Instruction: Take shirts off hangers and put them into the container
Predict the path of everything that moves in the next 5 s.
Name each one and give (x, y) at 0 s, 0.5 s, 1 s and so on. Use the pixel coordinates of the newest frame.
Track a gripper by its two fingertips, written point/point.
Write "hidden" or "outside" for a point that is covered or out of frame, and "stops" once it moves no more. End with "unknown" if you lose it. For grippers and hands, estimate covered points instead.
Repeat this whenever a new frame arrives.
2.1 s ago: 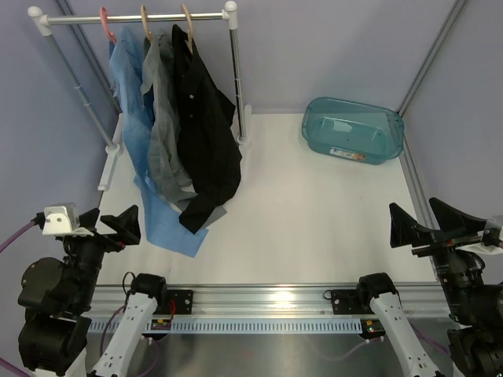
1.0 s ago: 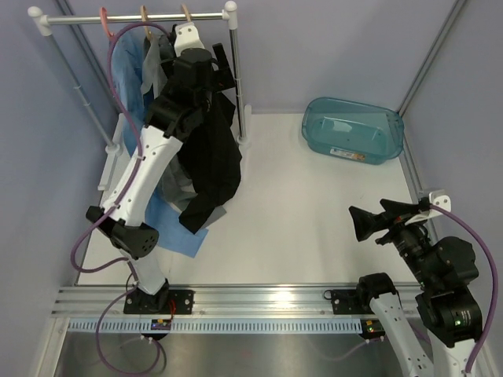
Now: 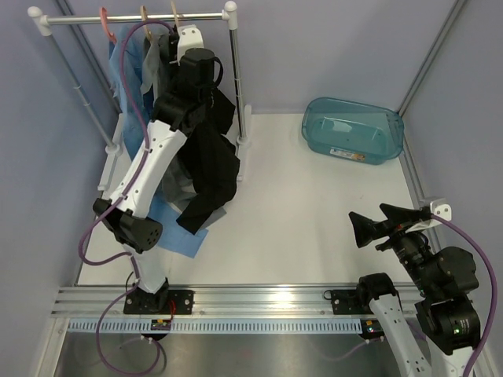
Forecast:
black shirt: (204, 137) (205, 134) (206, 130) (207, 126) (239, 177) (256, 205) (255, 207) stops
beige plastic hanger: (186, 61) (192, 64) (198, 66) (204, 69) (271, 137) (296, 180) (296, 182) hidden hidden hidden (297, 165)
robot's left gripper: (188, 77)/(190, 76) (171, 87)/(174, 87) (182, 136)/(184, 136) (179, 110)/(181, 111) (239, 152)/(241, 154) (265, 191)/(266, 192) (264, 192)/(266, 193) (262, 192)/(264, 193) (262, 191)/(264, 193) (259, 186)/(266, 192) (254, 159)/(274, 174)
robot's right gripper: (352, 211)/(380, 203) (351, 212)/(380, 203) (349, 212)/(378, 203) (348, 213)/(376, 204) (347, 205)/(374, 199) (325, 172)/(348, 168) (277, 161)/(298, 153) (281, 151)/(299, 146) (277, 151)/(293, 148) (279, 149)/(285, 148) (283, 147)/(289, 145)

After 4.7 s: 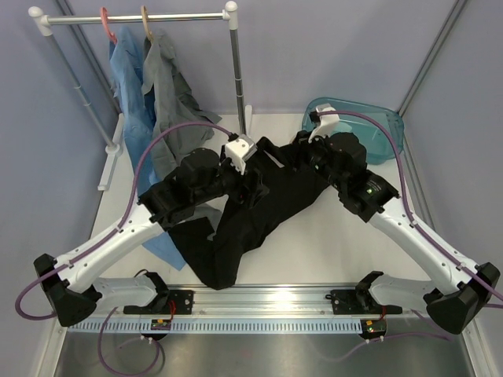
black shirt: (253, 207) (252, 207) (251, 207) (255, 207) (259, 206) (263, 206) (262, 209) stops
beige plastic hanger: hidden (297, 165) (297, 165) (297, 167) (297, 170) (297, 173) (293, 183) (289, 192) (286, 190) (282, 189) (279, 188)
robot's left gripper: (250, 173)/(269, 189) (263, 166)/(280, 177) (272, 172)/(273, 173) (253, 168)/(253, 168) (235, 188)/(235, 188) (231, 197)/(245, 206) (231, 181)/(253, 199) (255, 193)/(268, 206) (265, 203)/(266, 204) (258, 203)/(258, 203) (256, 202)/(256, 203)
robot's right gripper: (282, 148)/(288, 146) (285, 146)/(291, 144) (285, 146)/(291, 144) (303, 138)/(310, 138) (316, 137)/(323, 138) (323, 135)/(329, 137) (303, 152)/(309, 151) (296, 154)/(302, 153) (294, 154)/(302, 152) (314, 163)/(341, 162) (293, 183)/(314, 186)

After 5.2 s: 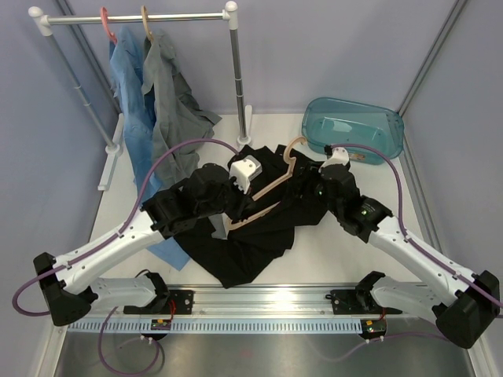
black shirt: (259, 212) (261, 211) (266, 204) stops
beige plastic hanger: (278, 188) (265, 192) (244, 193) (211, 162) (197, 110) (188, 67) (196, 69) stops
robot's left gripper: (254, 203)/(255, 203) (241, 211)/(242, 212) (213, 221)/(214, 222) (185, 191)/(185, 191) (184, 123)/(185, 123) (185, 96)/(186, 96) (190, 92)/(191, 92) (194, 98)/(199, 98) (151, 109)/(186, 110) (152, 158)/(184, 158) (142, 158)/(175, 157)
robot's right gripper: (291, 182)/(302, 184) (310, 177)/(310, 177) (335, 177)/(335, 177) (329, 200)/(329, 200) (324, 203)/(324, 203) (321, 203)/(321, 203) (318, 205)/(318, 205) (319, 204)/(319, 204) (298, 206)/(298, 206) (267, 216)/(291, 214) (266, 210)/(290, 213)

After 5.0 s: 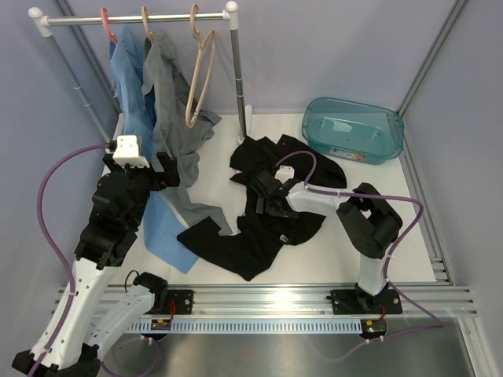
black shirt: (268, 203) (269, 200) (307, 121) (343, 82) (353, 74) (358, 93) (366, 126) (362, 128) (359, 140) stops
robot's right gripper: (266, 210)/(289, 213) (287, 204)/(287, 204) (340, 95)/(340, 95) outside outside (394, 33)/(394, 33) (389, 95)/(389, 95) (377, 100)/(377, 100) (353, 141)/(353, 141) (351, 123)/(371, 132) (319, 139)/(344, 143)

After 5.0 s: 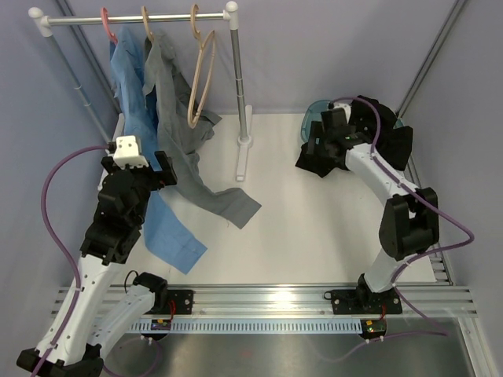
black shirt: (358, 141) (358, 141) (358, 141) (358, 140) (361, 128) (363, 129) stops
robot's right gripper: (314, 148)/(339, 151) (303, 164)/(324, 165) (312, 164)/(321, 164) (319, 154)/(319, 154) (356, 100)/(356, 100) (343, 141)/(343, 141) (342, 124)/(354, 128) (335, 148)/(348, 152) (326, 147)/(338, 150) (337, 128)/(348, 132) (331, 140)/(343, 144)

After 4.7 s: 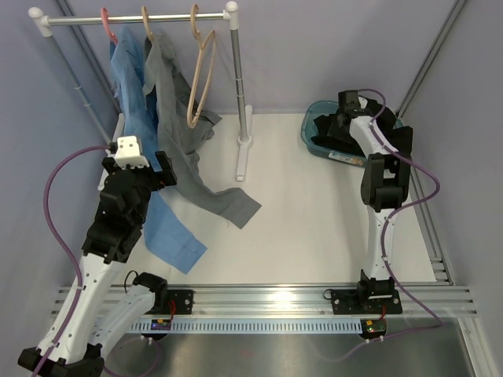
black shirt: (364, 132) (364, 132) (364, 132) (364, 132) (363, 131) (362, 128) (357, 130) stops
robot's right gripper: (333, 138)/(344, 142) (338, 125)/(351, 129) (377, 94)/(398, 105) (369, 112)/(386, 121) (374, 121)/(374, 121) (361, 111)/(361, 111) (327, 141)/(327, 141) (323, 136)/(323, 136) (326, 120)/(341, 126) (365, 78)/(383, 87) (356, 110)/(366, 114)

